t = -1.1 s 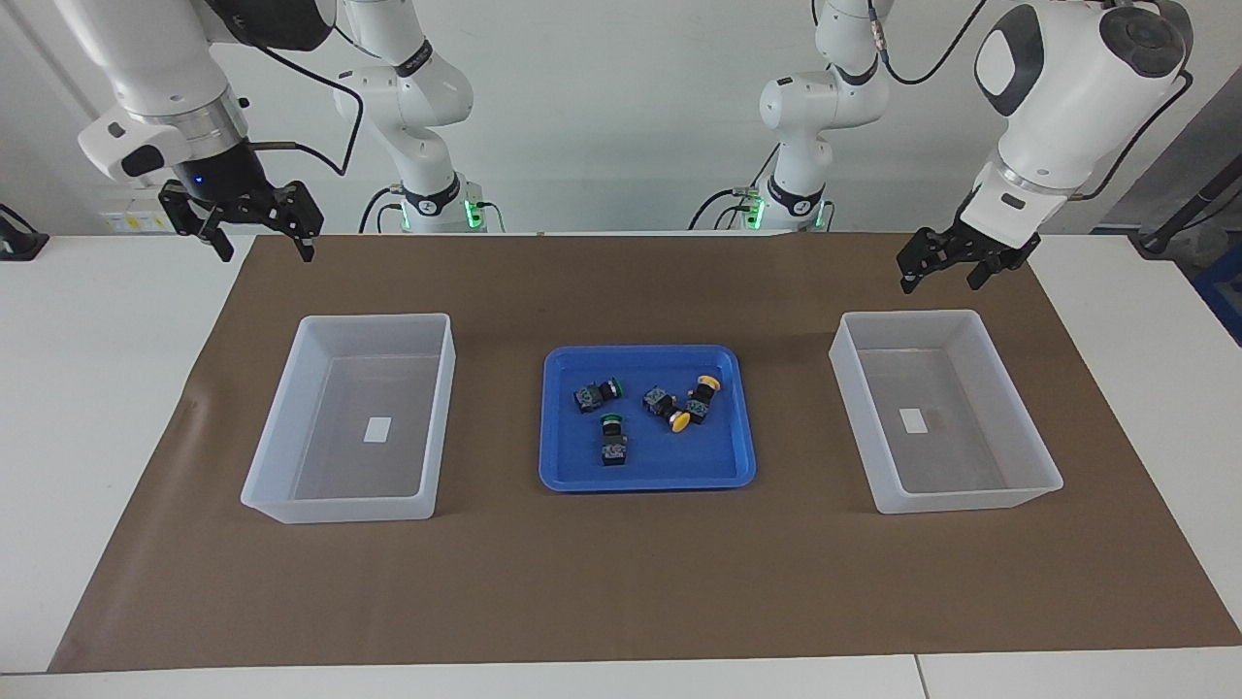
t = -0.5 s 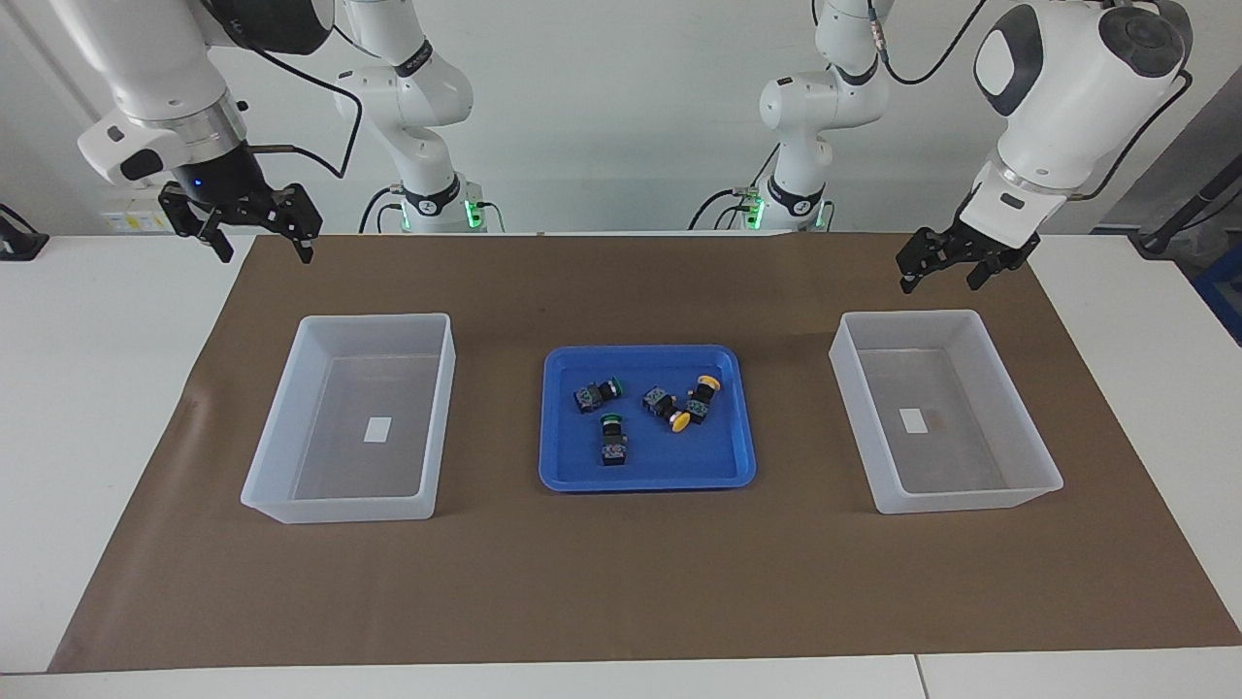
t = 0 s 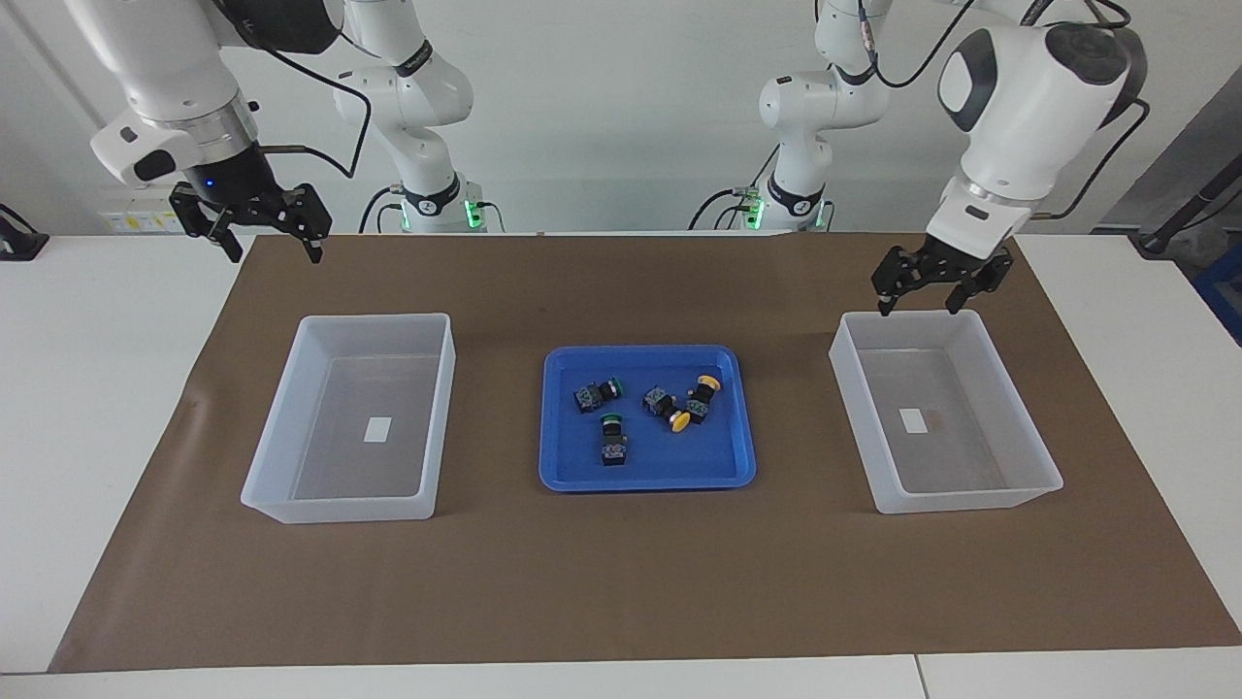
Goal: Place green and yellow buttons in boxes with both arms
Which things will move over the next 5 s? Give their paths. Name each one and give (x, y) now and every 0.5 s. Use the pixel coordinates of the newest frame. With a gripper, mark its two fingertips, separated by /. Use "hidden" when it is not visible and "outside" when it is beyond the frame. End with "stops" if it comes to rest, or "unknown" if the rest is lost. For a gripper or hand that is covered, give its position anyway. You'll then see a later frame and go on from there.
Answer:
green button: (598, 394) (598, 394) (598, 394) (598, 394) (598, 394) (598, 394) (598, 394) (595, 391) (522, 383) (381, 412) (333, 449)
yellow button: (701, 396) (701, 396) (701, 396) (701, 396) (700, 396) (699, 396) (737, 396) (890, 397) (912, 408) (898, 412) (898, 412)
robot's left gripper: (878, 314)/(941, 311) (759, 352)/(817, 357) (717, 365)/(772, 374) (677, 380)/(727, 392) (673, 383)/(710, 393) (688, 388)/(708, 393) (788, 379)/(808, 380) (928, 382)/(948, 382) (907, 384)/(939, 385) (884, 388)/(930, 385) (740, 410)/(774, 394)
robot's right gripper: (240, 257)/(314, 258) (303, 296)/(376, 293) (406, 372)/(473, 372) (526, 392)/(582, 403) (558, 382)/(604, 400) (569, 386)/(604, 402) (577, 387)/(607, 400) (583, 390)/(602, 398) (529, 369)/(552, 376) (369, 405)/(396, 404) (325, 453)/(350, 451)

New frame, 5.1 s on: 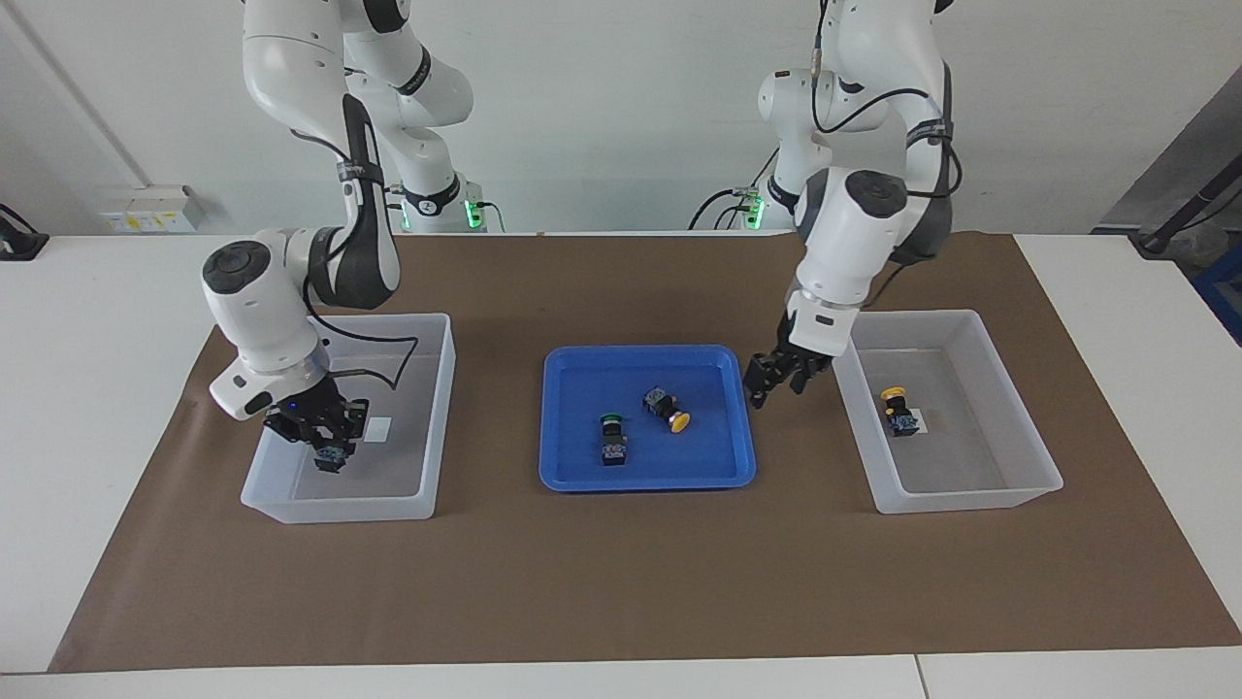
green button: (613, 439) (613, 439) (613, 439) (613, 439) (613, 439) (613, 439) (601, 438) (519, 432) (390, 423) stops
yellow button: (666, 410) (666, 410) (656, 415) (717, 416) (834, 413) (905, 405) (935, 401) stops
robot's left gripper: (720, 415)/(753, 398) (665, 440)/(691, 420) (656, 432)/(667, 423) (709, 442)/(721, 432) (861, 420)/(877, 412) (930, 413)/(947, 410) (922, 408)/(940, 405) (927, 394)/(976, 388) (936, 326)/(995, 323) (891, 258)/(956, 259) (891, 269)/(955, 268)
robot's right gripper: (328, 456)/(354, 454) (323, 458)/(357, 456) (343, 425)/(407, 418) (451, 417)/(513, 408) (558, 439)/(615, 434) (587, 449)/(640, 440) (595, 448)/(619, 444) (503, 426)/(532, 424) (362, 431)/(391, 424) (370, 418)/(396, 410) (353, 416)/(412, 406)

